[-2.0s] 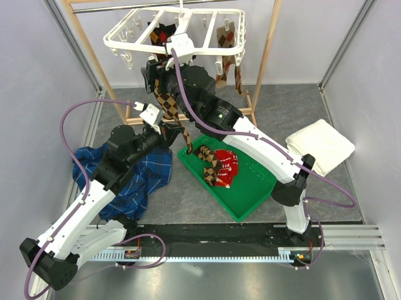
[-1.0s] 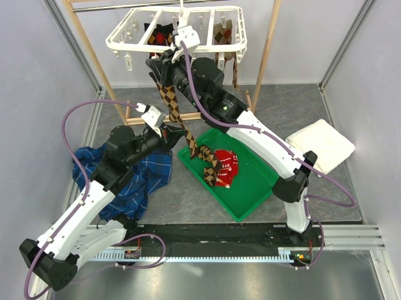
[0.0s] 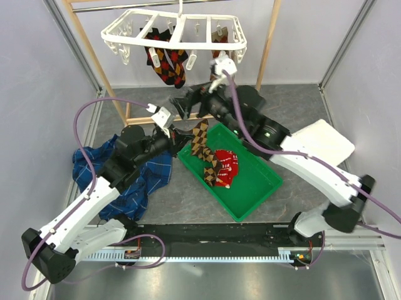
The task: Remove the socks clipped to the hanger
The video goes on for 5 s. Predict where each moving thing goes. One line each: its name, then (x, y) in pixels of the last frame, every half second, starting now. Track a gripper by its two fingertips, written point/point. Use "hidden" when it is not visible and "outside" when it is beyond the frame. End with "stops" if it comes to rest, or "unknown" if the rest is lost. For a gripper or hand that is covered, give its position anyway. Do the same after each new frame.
brown and yellow checkered sock: (200, 139) (220, 160) stops
tan argyle sock: (231, 67) (232, 72) (237, 71) (236, 71) (240, 72) (238, 74) (242, 77) (227, 93) (216, 99) (216, 98) (214, 102)
tan argyle sock: (219, 58) (221, 59) (221, 61) (226, 60) (226, 63) (225, 62) (231, 63) (235, 72) (235, 81) stops
black and red argyle sock: (160, 58) (162, 57) (164, 56) (169, 52) (172, 52) (171, 52) (177, 53) (194, 57) (204, 59) stops
black and red argyle sock: (176, 55) (178, 55) (181, 54) (185, 53) (187, 53) (186, 53) (192, 52) (205, 53) (211, 55) stops
robot's left gripper: (193, 134)/(193, 134) (224, 150)/(224, 150) (221, 148)/(231, 155) (191, 142)/(209, 154) (180, 144)/(198, 159) (174, 143)/(193, 158) (171, 141)/(190, 156) (175, 142)/(193, 157) (188, 118)/(209, 131) (201, 116)/(208, 120) (204, 121)/(204, 121)
robot's right gripper: (172, 98)/(194, 87) (228, 138)/(245, 124) (250, 143)/(270, 135) (239, 138)/(263, 134) (237, 95)/(259, 92) (233, 76)/(233, 76) (240, 70)/(240, 70) (221, 90)/(221, 90) (198, 103)/(198, 103) (198, 101)/(198, 101) (210, 101)/(221, 100)

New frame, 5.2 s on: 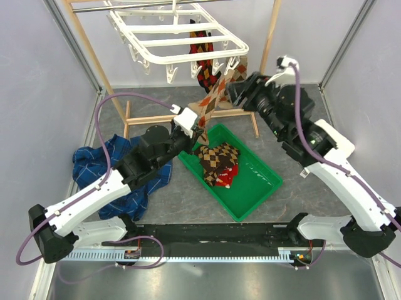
tan argyle sock: (211, 104) (211, 108) (211, 110) (211, 125) (215, 138) (230, 163) (232, 171) (235, 173) (248, 182) stops
tan argyle sock: (234, 82) (231, 89) (231, 86) (228, 90) (232, 84) (236, 80) (236, 74) (236, 74) (234, 68) (237, 70) (233, 69)
black and red argyle sock: (203, 61) (203, 59) (203, 62) (202, 60) (203, 61) (200, 59) (194, 58) (190, 55) stops
black and red argyle sock: (211, 56) (211, 55) (211, 57) (210, 56) (212, 56) (210, 54) (204, 54) (202, 52) stops
robot's left gripper: (203, 129)/(203, 129) (205, 132)/(205, 132) (207, 133)/(207, 133) (208, 133)/(208, 133) (208, 134)/(208, 134) (227, 160)/(227, 160) (223, 175)/(228, 178) (216, 152)/(233, 164) (193, 141)/(211, 156) (184, 138)/(204, 156) (186, 139)/(206, 157)
robot's right gripper: (227, 84)/(241, 86) (227, 65)/(242, 69) (225, 60)/(240, 64) (228, 63)/(232, 64) (223, 68)/(240, 71) (254, 111)/(277, 115) (264, 115)/(287, 120) (262, 118)/(286, 122) (248, 98)/(270, 96) (241, 77)/(256, 68) (237, 71)/(253, 59)

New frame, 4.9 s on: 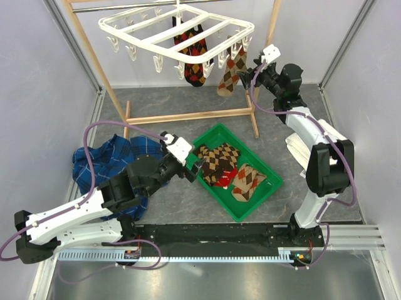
tan argyle sock: (233, 69) (233, 70) (229, 79) (204, 106) (200, 114) (202, 114) stops
black and red argyle sock: (189, 54) (188, 53) (192, 55) (205, 62) (229, 69) (231, 72) (228, 75) (226, 75) (229, 74) (226, 75) (226, 77)
black and red argyle sock: (200, 51) (200, 51) (203, 52) (215, 56) (239, 57) (242, 60) (237, 62) (229, 62) (233, 59) (232, 60) (232, 62)
robot's left gripper: (186, 139)/(205, 157) (186, 139)/(206, 157) (183, 138)/(203, 155) (183, 138)/(203, 155) (180, 132)/(203, 146) (183, 118)/(205, 128) (198, 124)/(198, 124) (202, 132)/(202, 132) stops
robot's right gripper: (239, 73)/(254, 61) (238, 67)/(241, 65) (241, 72)/(241, 72) (208, 98)/(208, 98) (202, 107)/(202, 107) (199, 110)/(199, 110) (200, 112)/(208, 108) (213, 79)/(228, 77) (210, 78)/(223, 77) (209, 74)/(220, 74) (207, 69)/(219, 70)

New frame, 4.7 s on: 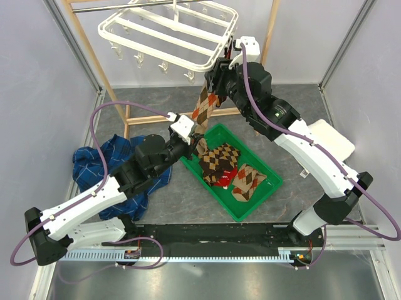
tan argyle sock: (204, 114) (204, 115) (205, 142) (214, 158) (218, 166) stops
black and red argyle sock: (223, 76) (228, 78) (223, 73) (224, 76) (224, 77) (224, 79) (224, 77) (224, 79) (224, 82) (226, 86) (224, 86)
black and red argyle sock: (229, 62) (234, 62) (229, 61) (231, 62) (231, 63) (231, 65) (232, 65) (233, 66) (234, 67) stops
robot's left gripper: (203, 132)/(203, 132) (203, 133)/(203, 133) (206, 135)/(206, 135) (216, 149)/(224, 152) (212, 148)/(226, 154) (220, 162)/(231, 167) (212, 174)/(223, 178) (211, 149)/(225, 154) (209, 117)/(225, 120) (218, 100)/(234, 104) (229, 93)/(229, 93)
robot's right gripper: (207, 73)/(221, 73) (209, 71)/(214, 71) (210, 70)/(214, 70) (205, 72)/(209, 72) (202, 73)/(206, 73) (200, 74)/(204, 75) (198, 75)/(202, 75) (195, 75)/(199, 75) (191, 74)/(194, 75) (188, 72)/(191, 73) (185, 74)/(188, 75)

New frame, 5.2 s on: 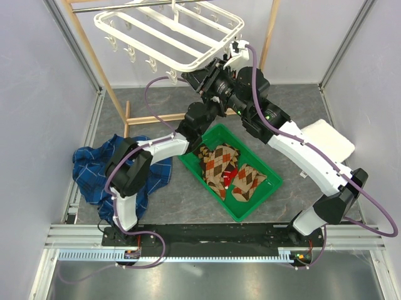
black and red argyle sock: (224, 86) (227, 95) (217, 96) (214, 100) (217, 103) (218, 104) (219, 107) (221, 107) (222, 109) (223, 124) (225, 137)
black and red argyle sock: (235, 69) (235, 72) (234, 73) (234, 76) (234, 86) (233, 84) (232, 84) (234, 85) (233, 86) (231, 82) (234, 86)
robot's left gripper: (230, 95)/(230, 95) (228, 105)/(228, 105) (221, 106)/(221, 106) (212, 107)/(212, 107) (219, 117)/(219, 117) (220, 116)/(220, 116) (221, 114)/(221, 114) (223, 115)/(223, 115) (226, 116)/(226, 116) (226, 117)/(226, 117) (230, 134)/(230, 134)
robot's right gripper: (184, 74)/(189, 75) (196, 75)/(212, 77) (213, 75)/(231, 74) (236, 63)/(251, 65) (231, 56)/(242, 58) (222, 58)/(233, 59) (217, 60)/(233, 61) (217, 62)/(232, 62) (217, 54)/(227, 55) (218, 55)/(226, 55) (223, 53)/(230, 53)

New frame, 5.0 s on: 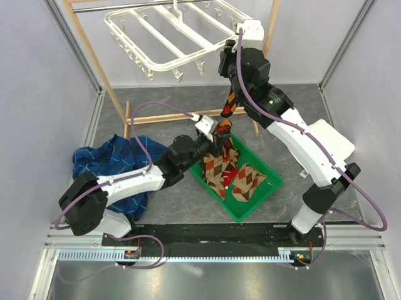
black and red argyle sock: (224, 136) (234, 160) (239, 162) (236, 160) stops
black and red argyle sock: (234, 86) (235, 81) (234, 89) (235, 86) (233, 90) (231, 94) (228, 95) (230, 98) (233, 99) (234, 102) (234, 116)
robot's left gripper: (230, 134)/(230, 134) (229, 156)/(236, 161) (226, 142)/(239, 149) (225, 115)/(242, 120) (224, 93)/(241, 99) (235, 105)/(235, 105) (229, 112)/(229, 112) (233, 118)/(233, 118) (233, 115)/(233, 115) (236, 116)/(236, 116) (237, 118)/(237, 118)
robot's right gripper: (223, 53)/(230, 53) (221, 54)/(228, 54) (218, 55)/(224, 55) (215, 55)/(221, 55) (213, 54)/(219, 54) (210, 56)/(222, 56) (234, 55)/(251, 54) (239, 56)/(256, 58) (230, 54)/(244, 56) (229, 55)/(240, 55) (236, 52)/(237, 53)

